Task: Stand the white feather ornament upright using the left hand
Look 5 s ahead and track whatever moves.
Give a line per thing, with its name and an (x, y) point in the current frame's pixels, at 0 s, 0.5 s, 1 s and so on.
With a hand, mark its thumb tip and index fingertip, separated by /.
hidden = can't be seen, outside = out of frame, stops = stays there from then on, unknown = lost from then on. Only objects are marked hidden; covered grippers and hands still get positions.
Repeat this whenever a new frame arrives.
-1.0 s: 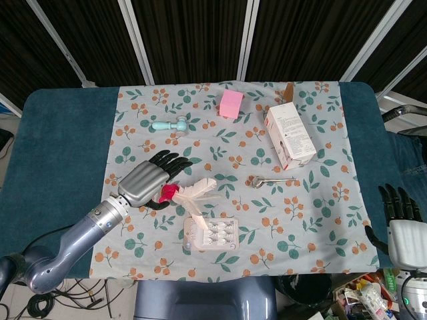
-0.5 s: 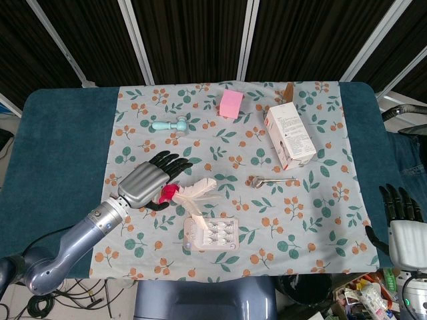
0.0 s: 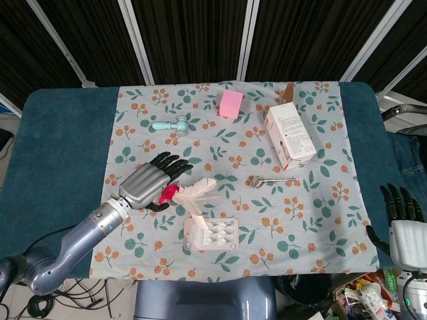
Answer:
white feather ornament with red base: (187, 197) (187, 197) (187, 197) (187, 197) (187, 197) (187, 197) (187, 197) (186, 195) (180, 194) (167, 195) (153, 195)
left robot hand: (169, 205)/(193, 166) (164, 218)/(185, 190) (176, 218)/(190, 199) (189, 214)/(197, 203) (192, 213)/(196, 206) (193, 215)/(197, 209) (195, 213)/(196, 209) (191, 211)/(193, 207) (180, 203)/(181, 200) (158, 197)/(158, 194) (137, 197)/(140, 185)

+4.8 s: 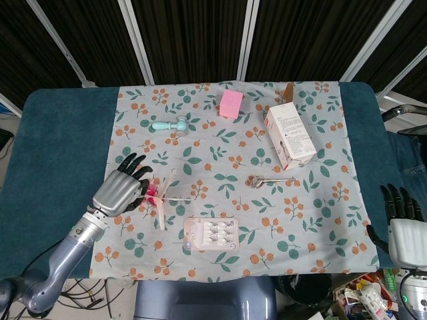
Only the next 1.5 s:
white feather ornament with red base: (155, 196) (150, 194) (146, 192) (146, 192)
left robot hand: (142, 199)/(143, 195) (130, 194)/(135, 171) (110, 188)/(119, 150) (75, 181)/(77, 138)

